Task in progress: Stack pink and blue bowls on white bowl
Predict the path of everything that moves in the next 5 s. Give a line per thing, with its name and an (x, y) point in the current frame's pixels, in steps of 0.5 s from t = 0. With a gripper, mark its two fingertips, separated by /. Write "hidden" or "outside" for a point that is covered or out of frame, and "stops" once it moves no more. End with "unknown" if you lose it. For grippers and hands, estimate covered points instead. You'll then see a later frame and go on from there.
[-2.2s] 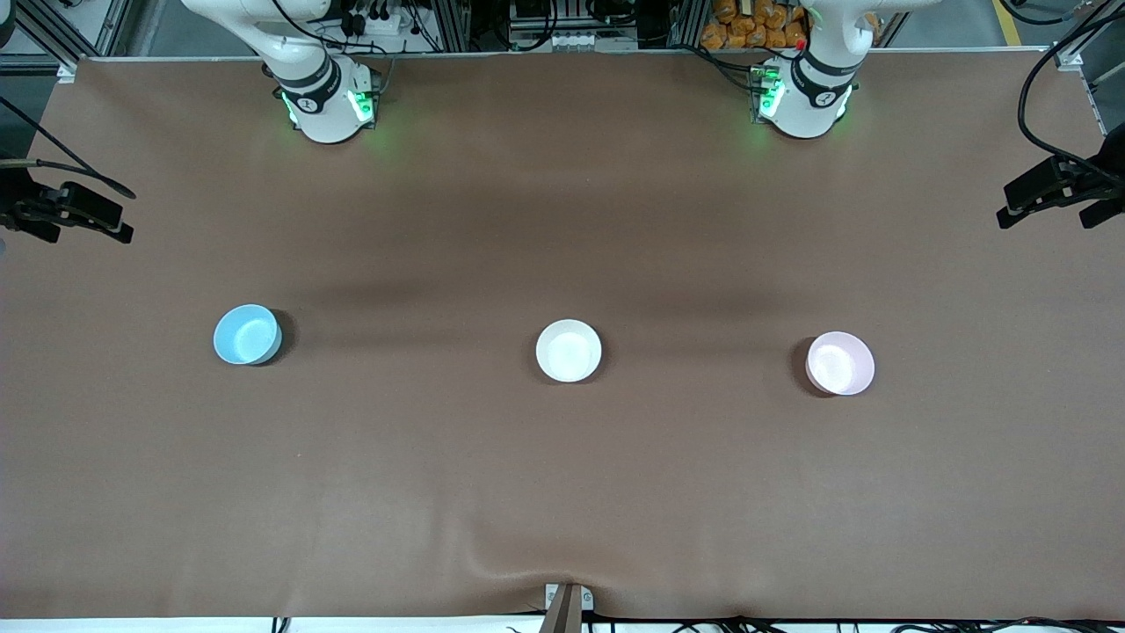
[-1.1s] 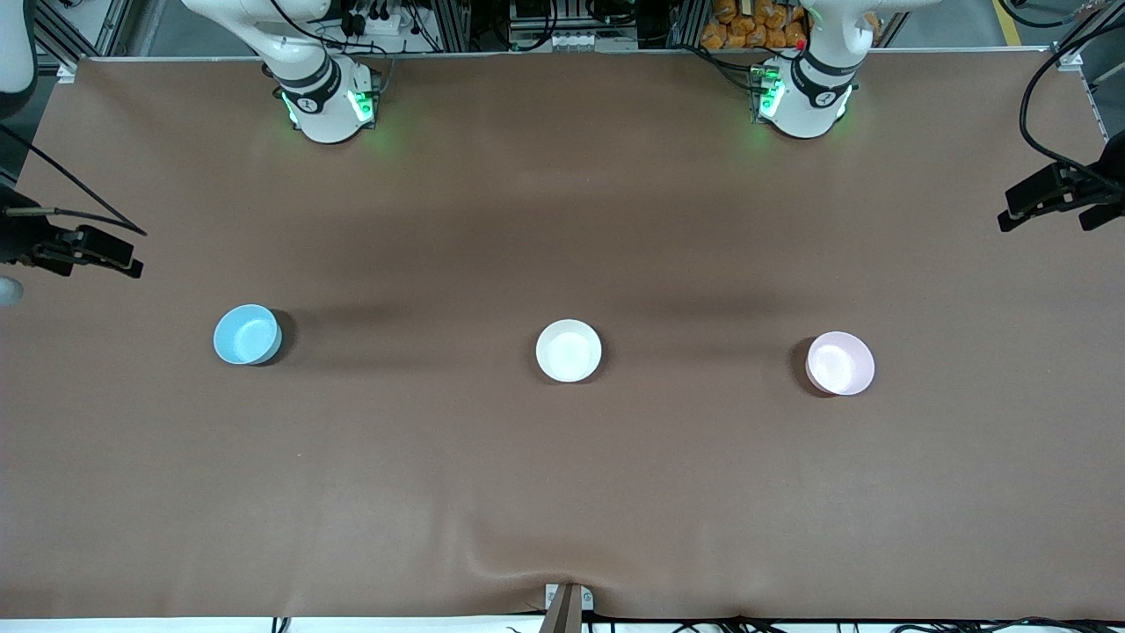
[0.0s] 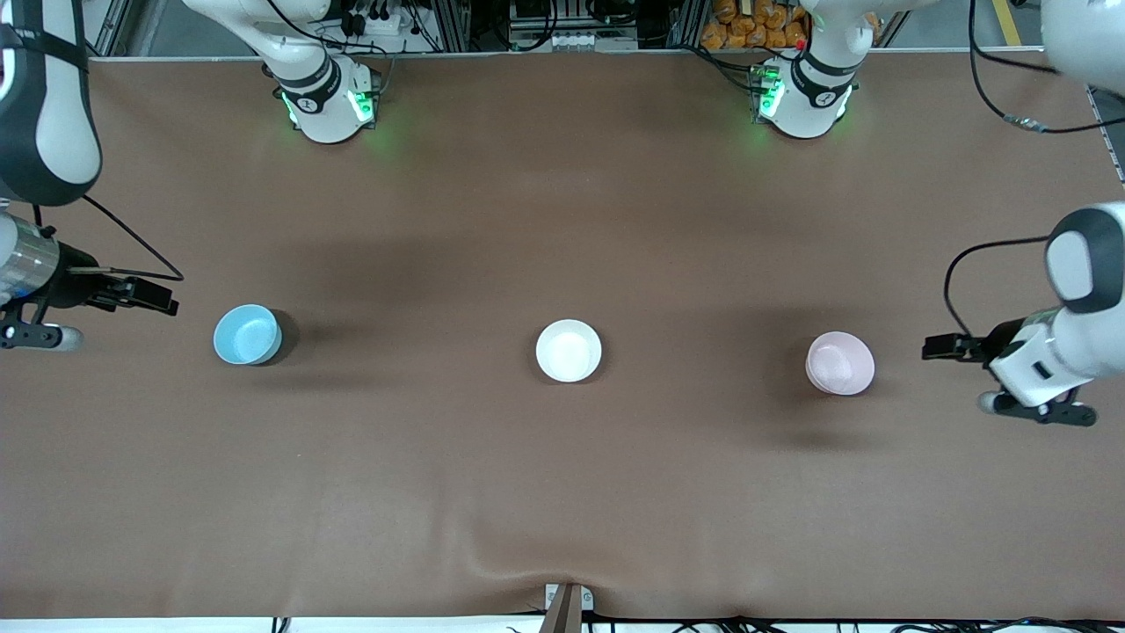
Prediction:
blue bowl: (248, 334) (248, 334) (248, 334) (248, 334) (248, 334) (248, 334) (248, 334) (244, 335) (230, 331) (223, 319) (247, 310)
pink bowl: (840, 364) (840, 364) (841, 364) (843, 364) (808, 363) (734, 360) (660, 355) (597, 347) (563, 348) stops
robot's left gripper: (925, 350)/(980, 357) (879, 376)/(928, 383) (860, 366)/(904, 374) (866, 363)/(879, 366) (858, 371)/(859, 372) (791, 375)/(792, 375) (694, 349)/(695, 349) (621, 340)/(623, 340) (591, 343)/(592, 343) stops
robot's right gripper: (117, 306)/(173, 309) (123, 314)/(177, 317) (124, 314)/(178, 316) (128, 331)/(181, 333) (142, 338)/(190, 341) (178, 336)/(221, 339) (202, 330)/(235, 332) (222, 330)/(224, 330) (200, 333)/(202, 333) (198, 311)/(199, 311) (224, 306)/(225, 307)

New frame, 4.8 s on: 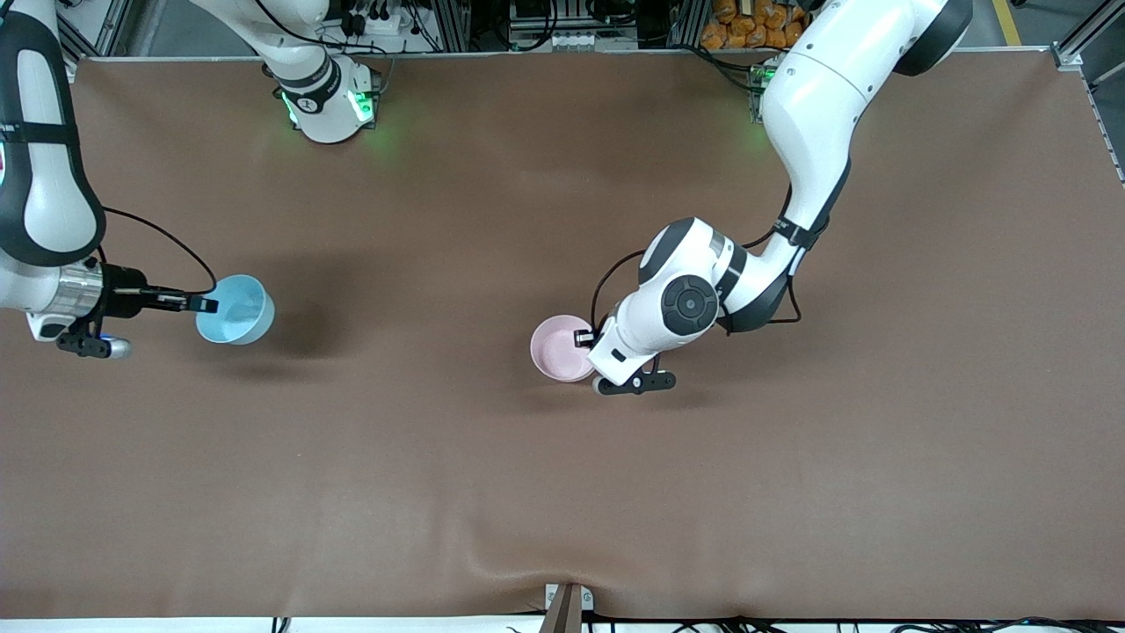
blue bowl: (236, 309) (272, 311) (336, 303) (419, 296) (534, 310) (555, 323) (565, 337) (568, 346) stops
robot's left gripper: (592, 342)/(593, 342) (595, 341)/(596, 341) (581, 351)/(608, 348) (632, 370)/(681, 360) (771, 374)/(826, 359) (903, 334)/(973, 321) (936, 262)/(1008, 250) (952, 258)/(1023, 248) (950, 258)/(1021, 248) (953, 257)/(1025, 248) (958, 256)/(1030, 246)
robot's right gripper: (214, 306)/(215, 306) (247, 307)/(249, 307) (313, 298)/(314, 298) (393, 283)/(394, 284) (514, 292)/(516, 293) (559, 319)/(560, 320) (554, 322)/(555, 323) (547, 325)/(548, 326) (539, 325)/(557, 340) (444, 352)/(482, 375) (337, 347)/(373, 367)

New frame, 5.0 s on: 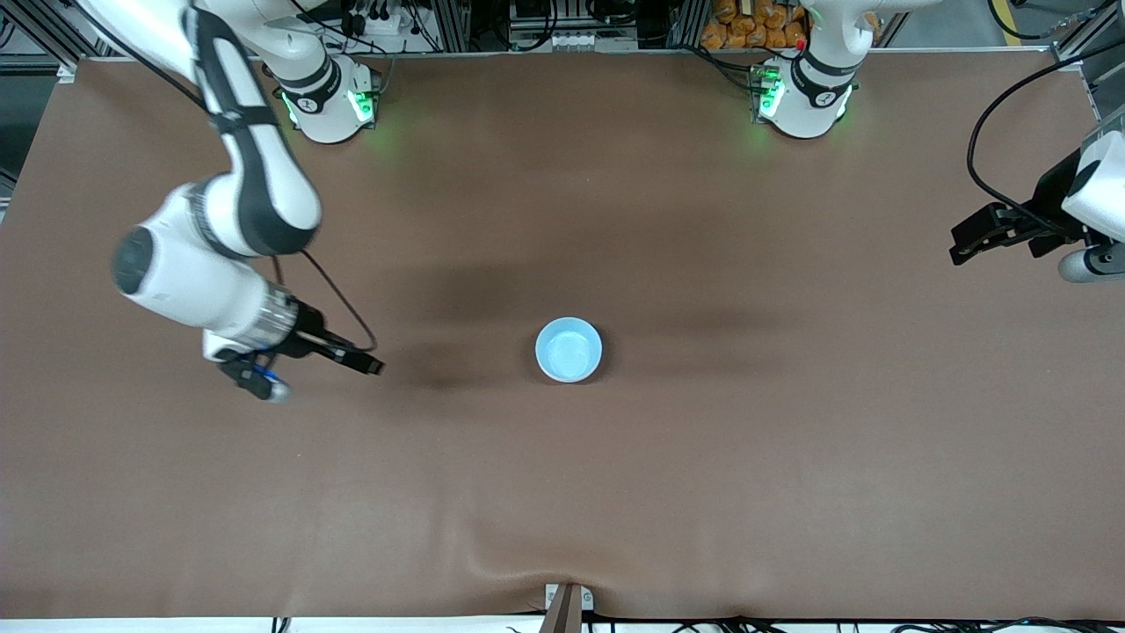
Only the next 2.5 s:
robot's right gripper: (341, 348)/(376, 367) (207, 313)/(251, 322) (110, 265)/(170, 266) (52, 231)/(122, 229) (42, 231)/(112, 231) (38, 231)/(107, 232)

